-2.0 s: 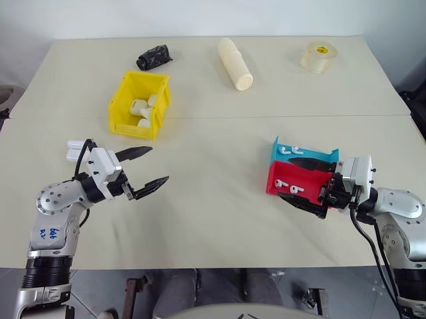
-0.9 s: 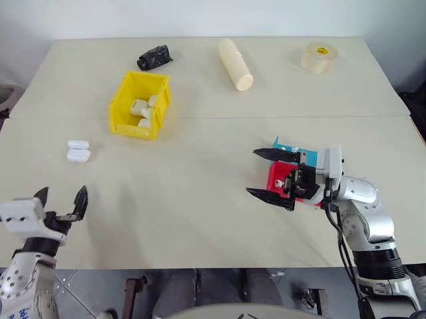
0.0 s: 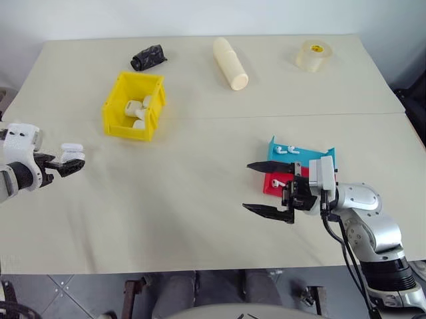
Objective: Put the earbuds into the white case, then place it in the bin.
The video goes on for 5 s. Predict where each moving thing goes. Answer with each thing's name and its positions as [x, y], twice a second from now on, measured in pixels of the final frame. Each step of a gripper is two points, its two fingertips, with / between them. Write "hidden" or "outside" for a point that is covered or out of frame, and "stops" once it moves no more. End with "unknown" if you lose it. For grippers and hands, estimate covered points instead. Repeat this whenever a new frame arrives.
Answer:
white earbud charging case: [73, 153] [73, 153] [73, 153] [85, 153] [150, 165] [216, 177] [243, 182] stops
left gripper: [69, 159]/[85, 162] [75, 156]/[87, 157] [72, 151]/[91, 158] [83, 152]/[100, 158] [148, 156]/[164, 177] [221, 163]/[229, 193] [249, 166]/[255, 199] [250, 171]/[254, 204] [249, 170]/[254, 203] stops
right gripper: [247, 166]/[242, 205] [249, 163]/[242, 201] [248, 161]/[241, 199] [249, 163]/[241, 201] [271, 166]/[260, 202] [312, 173]/[294, 205] [332, 182]/[313, 211] [304, 177]/[293, 206] [301, 179]/[293, 201] [299, 181]/[293, 197] [293, 181]/[289, 190]

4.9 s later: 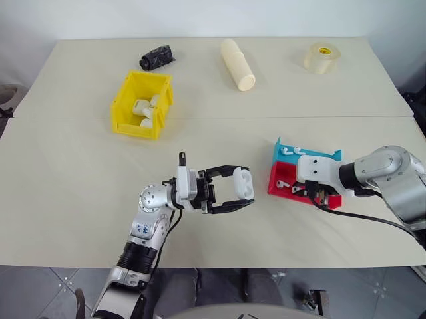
white earbud charging case: [244, 184] [237, 182] [230, 181] [233, 175] [240, 171] [239, 172] [238, 175] [238, 172] [226, 167] [227, 167] [236, 173]
white earbud: [298, 190] [278, 172] [257, 154] [245, 153] [246, 157] [244, 156] [244, 167] [242, 165] [229, 161] [229, 160] [238, 165]
left gripper: [249, 169]/[254, 201] [243, 168]/[247, 199] [237, 167]/[240, 198] [239, 162]/[243, 192] [244, 158]/[251, 189] [243, 158]/[250, 191] [248, 162]/[250, 194] [246, 159]/[249, 191] [231, 155]/[238, 183] [230, 154]/[239, 181] [240, 159]/[248, 188]
right gripper: [297, 185]/[294, 193] [277, 166]/[272, 176] [257, 148]/[251, 158] [246, 146]/[238, 156] [248, 150]/[239, 158] [244, 149]/[237, 158] [245, 146]/[233, 169] [262, 150]/[250, 182] [330, 171]/[313, 199] [323, 149]/[307, 176] [311, 139]/[299, 165]

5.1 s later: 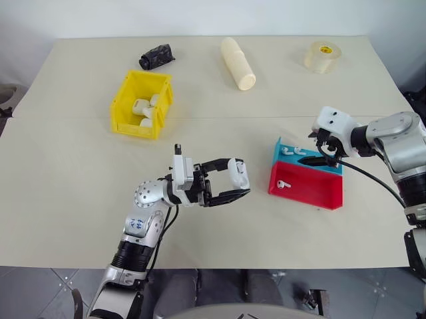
white earbud charging case: [238, 174] [241, 171] [241, 170] [240, 166] [240, 156] [246, 150] [247, 149] [236, 162] [224, 175] [229, 187] [220, 175]
white earbud: [241, 167] [243, 164] [243, 163] [242, 159] [242, 150] [248, 144] [250, 142] hidden hidden hidden hidden
white earbud: [300, 152] [298, 152] [296, 151] [290, 148] [269, 141] [254, 146] [254, 146] hidden hidden hidden hidden
left gripper: [243, 160]/[250, 190] [245, 157]/[253, 187] [245, 156]/[253, 186] [245, 153]/[252, 182] [244, 144]/[253, 171] [249, 138]/[258, 166] [251, 138]/[259, 164] [240, 150]/[245, 177] [229, 163]/[231, 189] [232, 177]/[234, 202] [224, 164]/[228, 189]
right gripper: [308, 136]/[298, 161] [300, 140]/[292, 161] [295, 145]/[291, 156] [289, 144]/[286, 152] [268, 137]/[265, 144] [254, 141]/[250, 148] [255, 142]/[251, 149] [253, 157]/[250, 163] [251, 172]/[249, 176] [225, 172]/[224, 177] [253, 184]/[252, 187]

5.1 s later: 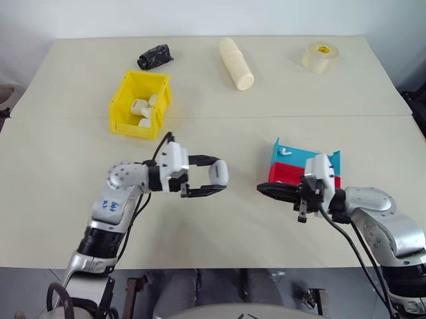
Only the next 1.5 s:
white earbud charging case: [218, 173] [142, 147] [136, 131] [135, 117]
left gripper: [223, 161]/[226, 187] [134, 140]/[156, 152] [127, 117]/[150, 123] [126, 97]/[152, 104]
right gripper: [258, 186]/[257, 189] [276, 151]/[259, 181] stops

